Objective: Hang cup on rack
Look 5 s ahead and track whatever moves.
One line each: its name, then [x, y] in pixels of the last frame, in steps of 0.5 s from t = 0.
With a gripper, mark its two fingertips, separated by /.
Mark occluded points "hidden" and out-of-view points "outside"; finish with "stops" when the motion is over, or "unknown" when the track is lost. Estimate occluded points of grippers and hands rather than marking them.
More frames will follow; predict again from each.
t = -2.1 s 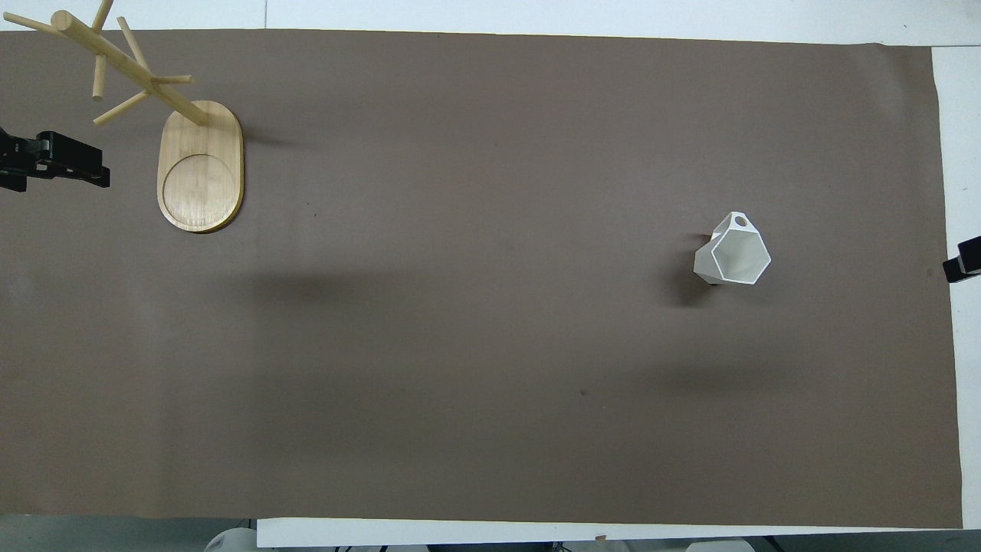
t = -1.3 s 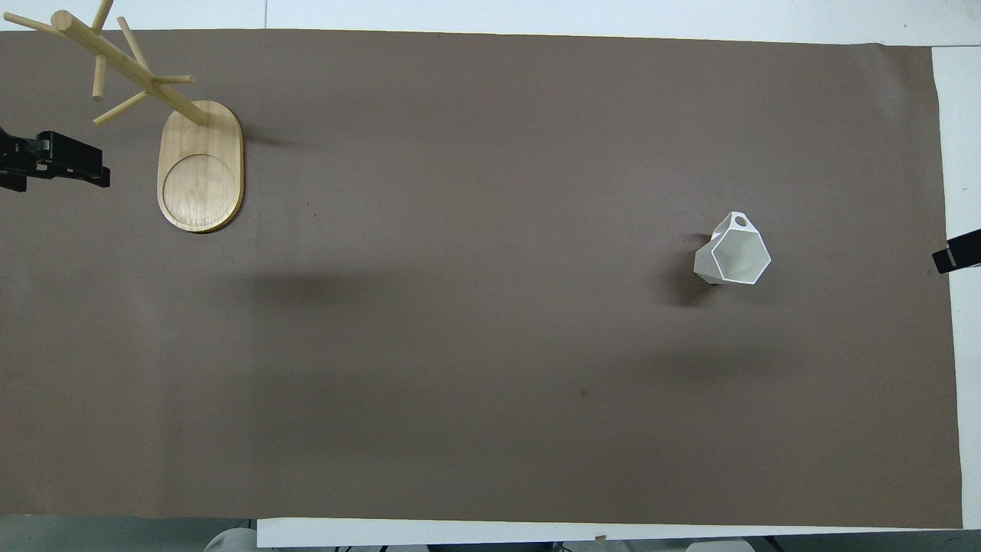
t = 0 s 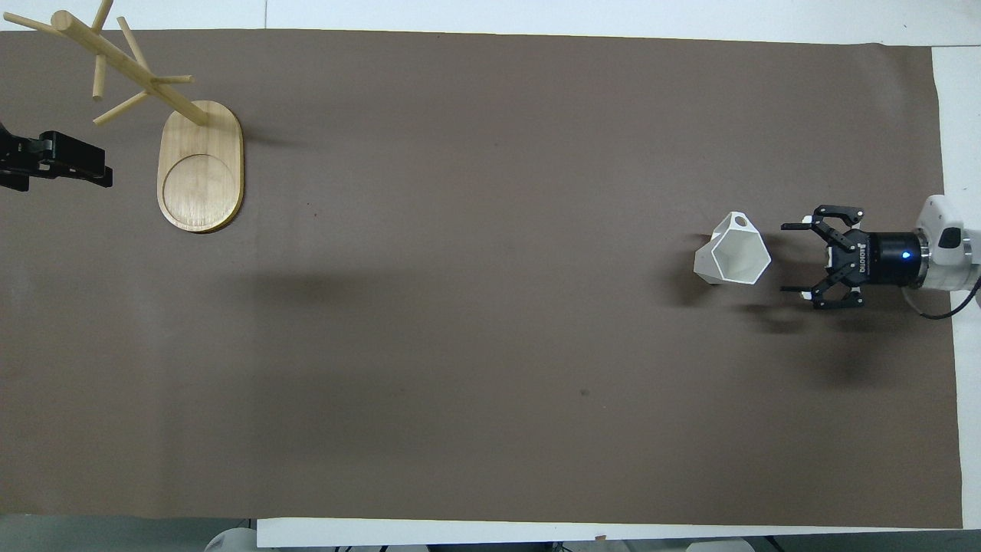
white faceted cup: [733, 253] [733, 253] [730, 253] [727, 254] [727, 253] [709, 237] [604, 201] [486, 177] [443, 182] stops
robot's left gripper: [95, 175]/[15, 180] [95, 176]/[15, 180] [97, 176]/[16, 181] [97, 179]/[17, 184] [98, 181]/[18, 185] [99, 182]/[19, 189] [251, 160]/[177, 180] [402, 147]/[337, 173] [447, 161]/[389, 185] [429, 175]/[387, 191] [408, 182]/[404, 184]
robot's right gripper: [779, 227]/[779, 284] [754, 238]/[754, 293] [731, 239]/[734, 294] [711, 232]/[713, 287] [701, 236]/[704, 288] [680, 224]/[681, 267] [557, 169]/[550, 213] [462, 163]/[449, 207] [438, 172]/[423, 217] stops

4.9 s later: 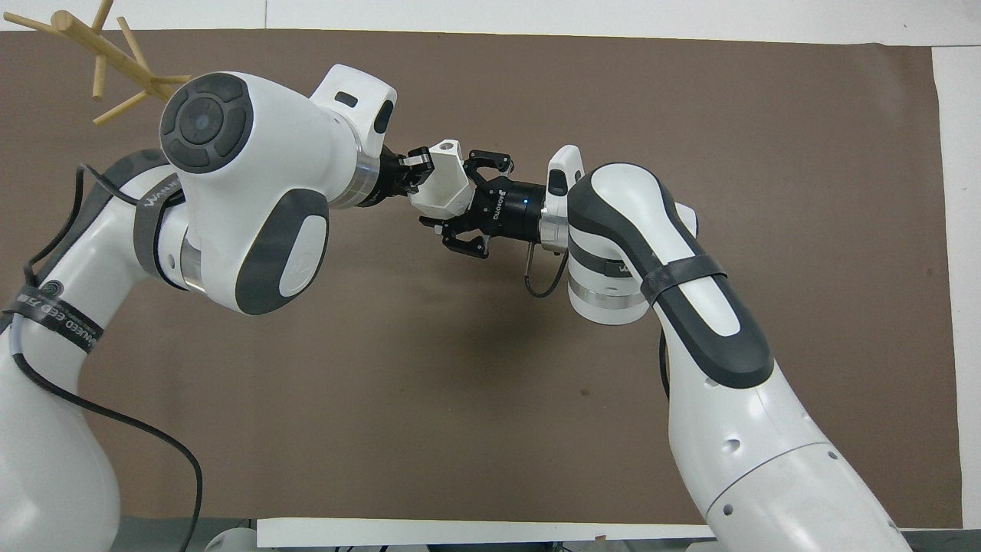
white faceted cup: [441, 182] [436, 180] [396, 151] [291, 89] [245, 76] [225, 81] [224, 86] [226, 87] [222, 88] [216, 94] [198, 103]
robot's left gripper: [408, 182]/[404, 184] [402, 183]/[399, 184] [358, 154]/[355, 156] [241, 96]/[239, 99] [207, 95]/[206, 98] [186, 102]/[185, 106] [190, 106]/[190, 109] [190, 107]/[190, 110] [185, 106]/[184, 109] [172, 120]/[171, 123] [159, 125]/[159, 129]
robot's right gripper: [435, 172]/[421, 217] [443, 163]/[424, 216] [505, 138]/[488, 198] [704, 145]/[702, 209] [860, 173]/[854, 240] outside/[933, 263] outside outside/[974, 300] outside/[973, 307] stops

